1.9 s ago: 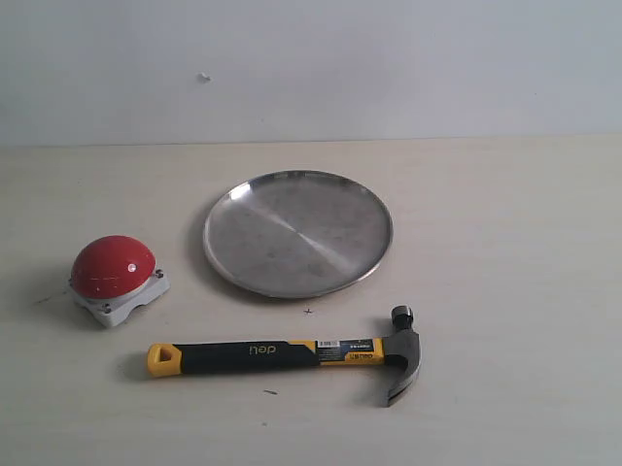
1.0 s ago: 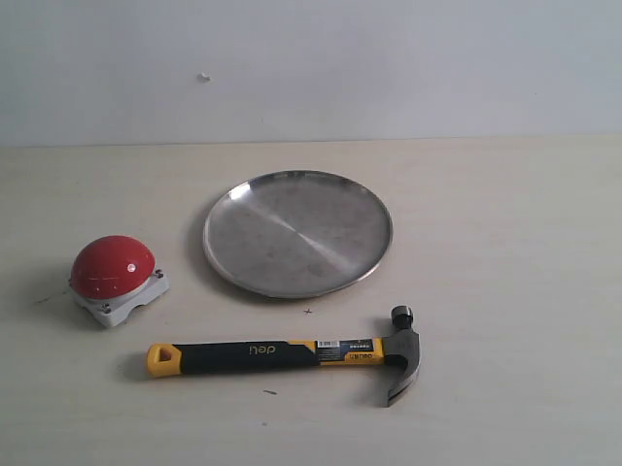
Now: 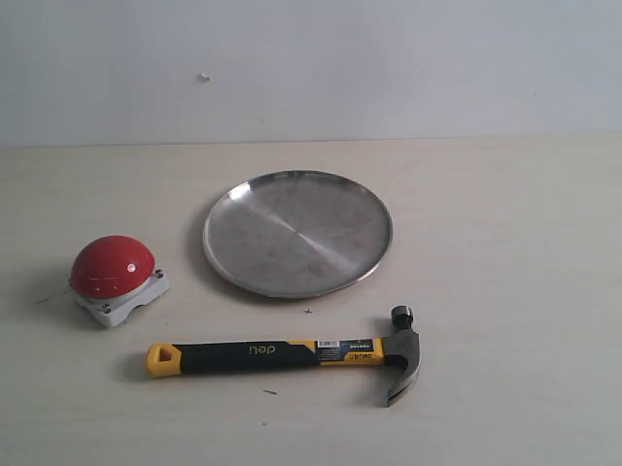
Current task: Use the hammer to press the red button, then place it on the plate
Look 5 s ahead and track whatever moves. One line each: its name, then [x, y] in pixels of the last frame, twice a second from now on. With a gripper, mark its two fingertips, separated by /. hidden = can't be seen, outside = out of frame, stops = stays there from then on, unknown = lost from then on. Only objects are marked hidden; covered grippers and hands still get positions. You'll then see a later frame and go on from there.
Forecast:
robot's left gripper: outside outside outside [88, 252]/[88, 253] [243, 314]/[245, 375] [302, 315]/[303, 372] [300, 315]/[302, 372] [300, 315]/[301, 372] [323, 317]/[330, 370] [343, 334]/[351, 379] [343, 348]/[348, 382]

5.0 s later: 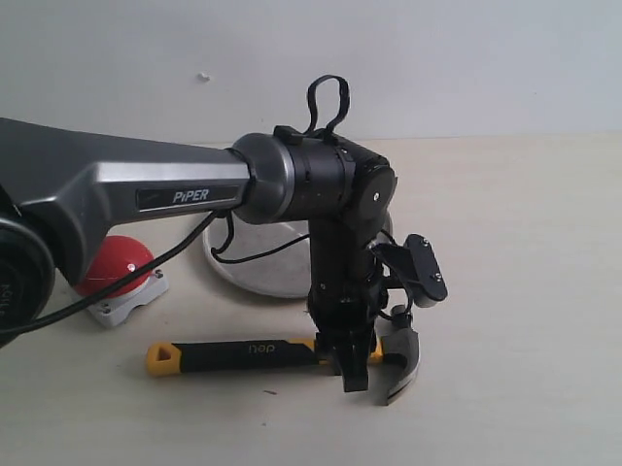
black and yellow claw hammer: [290, 354] [294, 330] [320, 282] [379, 197] [393, 143] [339, 138] [286, 132] [304, 142] [312, 146] stops
robot's left gripper: [343, 348]/[348, 382] [342, 352]/[346, 377] [375, 255]/[386, 281] [425, 138]/[448, 160] [439, 95]/[467, 113] [285, 54]/[316, 63] [283, 84]/[313, 90] [312, 98]/[341, 109] stops
robot's right gripper: outside outside outside outside outside outside outside outside outside outside [527, 250]/[527, 250]

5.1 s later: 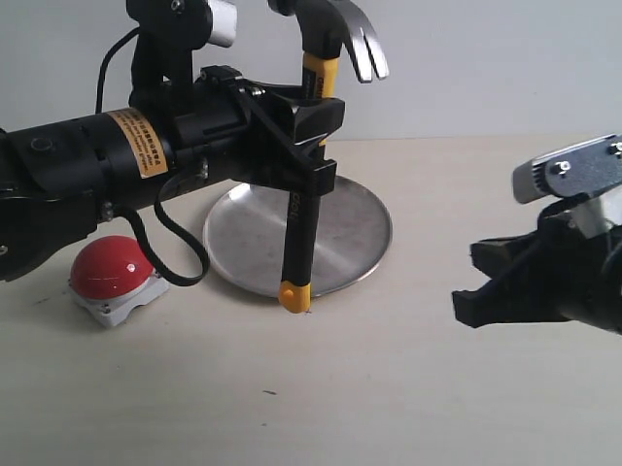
black and yellow claw hammer: [312, 147] [310, 144] [319, 142] [320, 141] [320, 141] [320, 141] [320, 141] [320, 142] [320, 145] [318, 172] [339, 165]
robot's left gripper: [313, 98]/[341, 111] [309, 94]/[338, 105] [310, 87]/[340, 90] [311, 85]/[340, 88] [311, 85]/[340, 88] [311, 85]/[340, 88] [311, 85]/[340, 88] [311, 86]/[341, 89] [310, 91]/[339, 94] [301, 86]/[347, 89] [287, 81]/[361, 93]
robot's right gripper: [482, 254]/[482, 254] [376, 240]/[380, 237] [319, 273]/[378, 234] [276, 222]/[337, 191] [269, 233]/[328, 203] [271, 231]/[326, 203] [278, 227]/[320, 207] [285, 224]/[306, 214] [287, 227]/[308, 216] [295, 247]/[315, 235] [302, 247]/[322, 236]

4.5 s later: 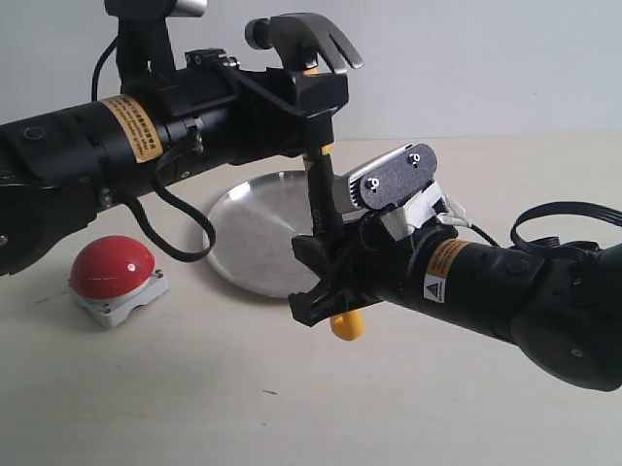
black and yellow claw hammer: [318, 172] [340, 164] [362, 156] [375, 169] [379, 174] [379, 174] [378, 174] [378, 174] [378, 176] [344, 180] [272, 185]
robot's left gripper: [300, 85]/[348, 89] [286, 81]/[360, 95] [246, 120]/[285, 138] [159, 86]/[160, 86] outside outside outside outside outside outside outside
robot's right gripper: [296, 248]/[315, 236] [303, 246]/[323, 235] [343, 210]/[366, 201] [369, 216]/[392, 206] [369, 222]/[392, 211] [369, 221]/[392, 210] [369, 221]/[392, 210] [369, 221]/[392, 210] [369, 222]/[392, 210] [368, 232]/[390, 219] [310, 287]/[332, 270]

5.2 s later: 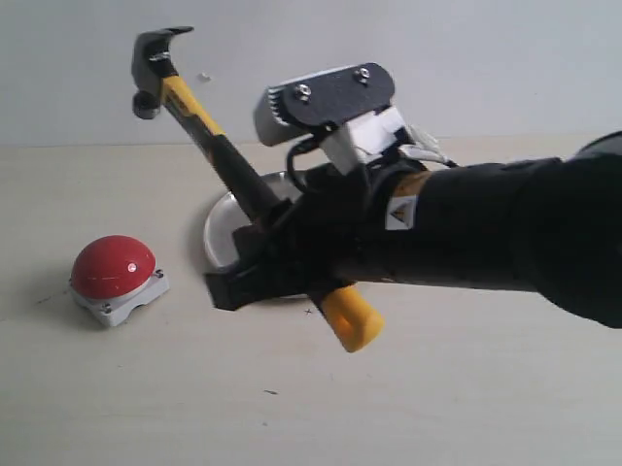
black and yellow claw hammer: [248, 186] [202, 192] [157, 197] [130, 232] [112, 136] [153, 244] [167, 191] [169, 82] [236, 93] [285, 180] [300, 193]
red dome button on white base: [117, 280] [117, 279] [117, 278] [118, 277] [118, 277] [118, 277] [113, 280] [106, 284] stops
robot's right gripper: [234, 247]/[261, 233] [168, 355]/[191, 338] [138, 286]/[165, 271] [134, 284]/[160, 267] [117, 225]/[146, 211] [134, 269]/[160, 255] [103, 262]/[132, 250] [69, 96]/[107, 90] [226, 116]/[252, 116] [295, 234]/[315, 234] [267, 201]/[284, 206]

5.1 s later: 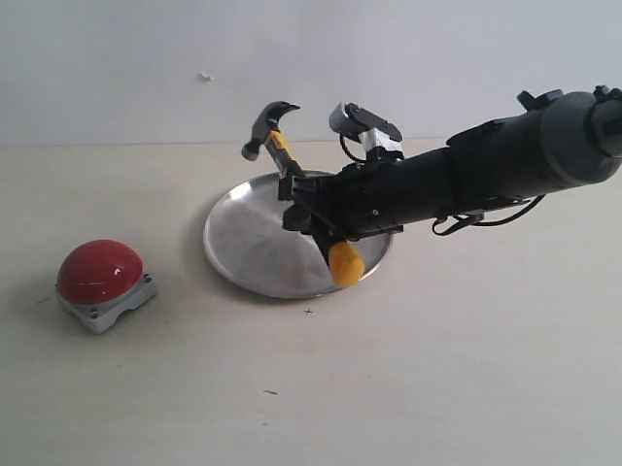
black and yellow claw hammer: [302, 192] [324, 201] [315, 210] [313, 222] [314, 229] [314, 236] [315, 243] stops
robot's right gripper: [282, 216]/[299, 221] [301, 221]/[318, 228] [292, 235]/[310, 240] [293, 249]/[311, 254] [299, 252]/[319, 257] [295, 250]/[327, 256] [316, 181]/[351, 186] [382, 163]/[418, 160] [463, 239]/[488, 231] [506, 273]/[530, 264] [551, 234]/[575, 228]

